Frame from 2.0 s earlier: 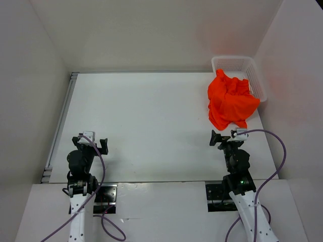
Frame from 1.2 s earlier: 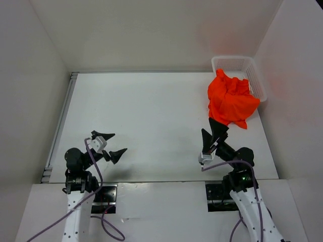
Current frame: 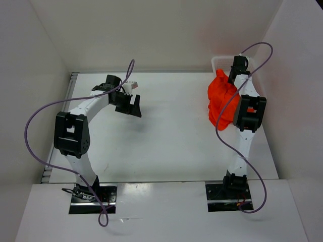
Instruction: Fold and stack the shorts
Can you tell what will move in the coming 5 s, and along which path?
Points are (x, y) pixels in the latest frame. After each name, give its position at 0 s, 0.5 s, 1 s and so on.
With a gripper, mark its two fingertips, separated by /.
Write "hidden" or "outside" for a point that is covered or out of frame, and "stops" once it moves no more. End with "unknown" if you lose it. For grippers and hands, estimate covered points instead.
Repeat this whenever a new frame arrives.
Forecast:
orange shorts with white drawstring: (231, 100) (231, 99) (231, 66) (194, 70) (160, 106) (159, 106) (160, 106) (160, 106) (152, 103) stops
robot's left gripper: (130, 114)/(141, 116) (129, 113)/(140, 116) (122, 99)/(135, 104) (106, 81)/(121, 84) (110, 102)/(124, 105) (133, 125)/(145, 129) (152, 126)/(153, 127) (120, 107)/(120, 107) (139, 106)/(148, 111) (154, 137)/(162, 145) (148, 132)/(148, 132)
robot's right gripper: (232, 82)/(236, 83) (234, 75)/(234, 75) (247, 2)/(247, 2) (186, 9)/(186, 9) (164, 66)/(177, 66) (160, 90)/(172, 87) (163, 89)/(163, 89) (181, 92)/(181, 92) (179, 94)/(179, 94) (185, 94)/(185, 94) (191, 97)/(191, 97)

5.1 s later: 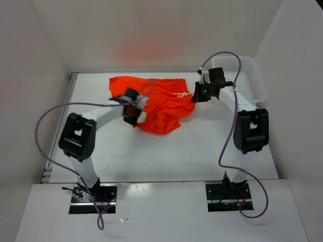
orange shorts with white drawstring: (154, 102) (152, 103) (152, 103) (154, 101) (153, 98) (153, 98) (153, 98) (154, 100) (154, 105) (154, 115) (154, 118)
robot's left gripper: (136, 126)/(136, 126) (111, 120)/(122, 122) (120, 123)/(131, 127) (127, 94)/(127, 94) (134, 93)/(144, 97) (126, 105)/(131, 107) (126, 107)/(133, 109) (132, 109)/(132, 109) (115, 118)/(115, 118) (108, 149)/(111, 150) (123, 125)/(125, 125)
robot's right gripper: (192, 101)/(192, 101) (194, 110)/(194, 110) (194, 111)/(194, 111) (191, 111)/(191, 111) (190, 105)/(190, 105) (190, 106)/(190, 106) (190, 106)/(190, 106) (190, 106)/(190, 106) (195, 116)/(195, 116) (204, 132)/(206, 130) (205, 131)/(207, 128)

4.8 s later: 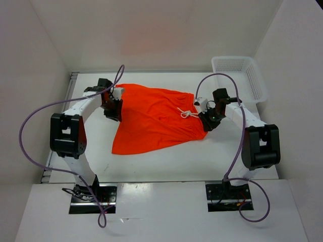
orange shorts with white drawstring: (154, 118) (154, 118) (154, 118) (154, 118) (154, 118) (154, 118) (154, 118) (154, 118) (154, 118) (154, 118) (149, 108)
robot's left gripper: (119, 121)/(122, 121) (122, 129)/(126, 129) (121, 133)/(125, 133) (120, 130)/(125, 131) (121, 127)/(125, 128) (122, 129)/(124, 129) (123, 129)/(125, 130) (125, 129)/(125, 129) (126, 128)/(126, 128) (125, 134)/(125, 134) (119, 104)/(119, 104)
robot's right gripper: (205, 131)/(207, 128) (205, 131)/(207, 128) (205, 131)/(207, 129) (205, 131)/(207, 129) (205, 131)/(207, 129) (205, 131)/(207, 129) (205, 131)/(207, 129) (205, 131)/(207, 129) (201, 133)/(209, 126) (201, 132)/(204, 131) (192, 107)/(192, 107)

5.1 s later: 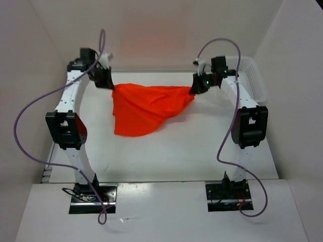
orange shorts with white drawstring: (147, 106) (149, 91) (154, 121) (155, 126) (155, 128) (155, 128) (155, 128) (153, 130) (150, 133) stops
robot's left gripper: (114, 89)/(114, 89) (100, 98)/(100, 98) (104, 151)/(104, 151) (100, 156)/(104, 156) (112, 99)/(120, 100) (124, 83)/(134, 85) (134, 92)/(134, 92) (120, 74)/(120, 74) (111, 117)/(111, 117) (106, 139)/(111, 140) (111, 141)/(116, 141)
robot's right gripper: (190, 94)/(190, 94) (189, 96)/(189, 96) (198, 135)/(198, 135) (200, 152)/(206, 143) (186, 99)/(195, 92) (191, 99)/(197, 97) (195, 108)/(197, 107) (197, 94)/(197, 94) (192, 113)/(192, 113) (192, 131)/(192, 131) (192, 131)/(192, 131)

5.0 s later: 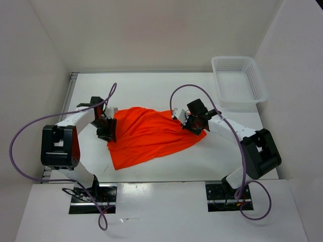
orange shorts with white drawstring: (149, 135) (149, 135) (149, 135) (149, 135) (151, 136) (156, 143) stops
robot's left gripper: (111, 141)/(116, 141) (108, 139)/(114, 139) (113, 144)/(113, 144) (111, 136)/(111, 136) (110, 140)/(110, 140) (113, 161)/(115, 162) (112, 145)/(116, 146) (115, 126)/(121, 127) (119, 129)/(119, 129) (111, 130)/(114, 130) (108, 134)/(114, 134)
robot's right gripper: (192, 131)/(192, 131) (192, 132)/(192, 132) (192, 132)/(192, 132) (192, 130)/(192, 130) (197, 119)/(197, 119) (203, 144)/(204, 134) (189, 125)/(191, 118) (190, 135)/(191, 134) (196, 140)/(196, 140) (192, 135)/(195, 131) (191, 116)/(200, 111)

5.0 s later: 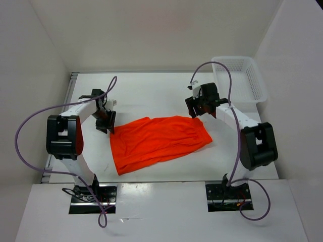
orange shorts with white drawstring: (155, 143) (155, 143) (156, 142) (156, 119) (156, 118) (157, 118) (157, 118) (157, 118) (158, 123) (157, 125) (155, 124)
robot's left gripper: (108, 133)/(114, 133) (113, 139)/(116, 139) (116, 134)/(116, 134) (112, 112)/(119, 112) (117, 125)/(124, 126) (121, 139)/(125, 139) (119, 137)/(119, 137) (119, 137)/(119, 137) (118, 153)/(118, 153) (114, 153)/(118, 153) (106, 134)/(119, 132)
robot's right gripper: (190, 113)/(199, 108) (189, 123)/(196, 119) (190, 118)/(190, 118) (191, 98)/(202, 96) (196, 105)/(204, 103) (197, 117)/(204, 115) (201, 117)/(201, 117) (201, 117)/(201, 117) (201, 117)/(203, 116) (194, 119)/(204, 118) (195, 120)/(196, 120)

